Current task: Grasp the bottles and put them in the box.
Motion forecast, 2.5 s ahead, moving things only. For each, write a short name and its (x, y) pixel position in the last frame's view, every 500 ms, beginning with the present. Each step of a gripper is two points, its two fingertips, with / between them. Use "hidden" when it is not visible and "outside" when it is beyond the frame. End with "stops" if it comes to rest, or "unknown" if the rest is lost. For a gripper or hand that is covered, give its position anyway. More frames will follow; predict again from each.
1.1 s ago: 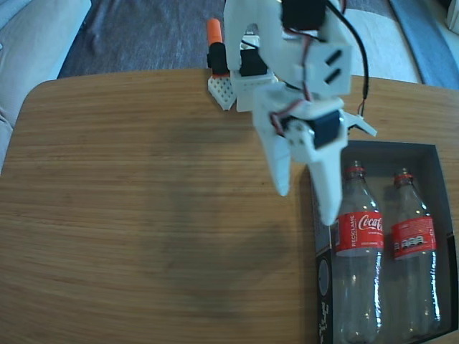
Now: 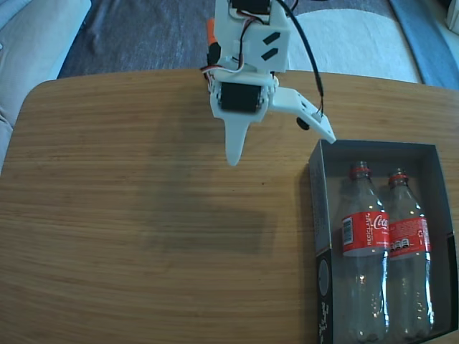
gripper: (235, 156)/(235, 162) (244, 152)/(244, 152) (243, 156)/(243, 157) (237, 157)/(237, 158) (232, 157)/(232, 157) (232, 157)/(232, 157)

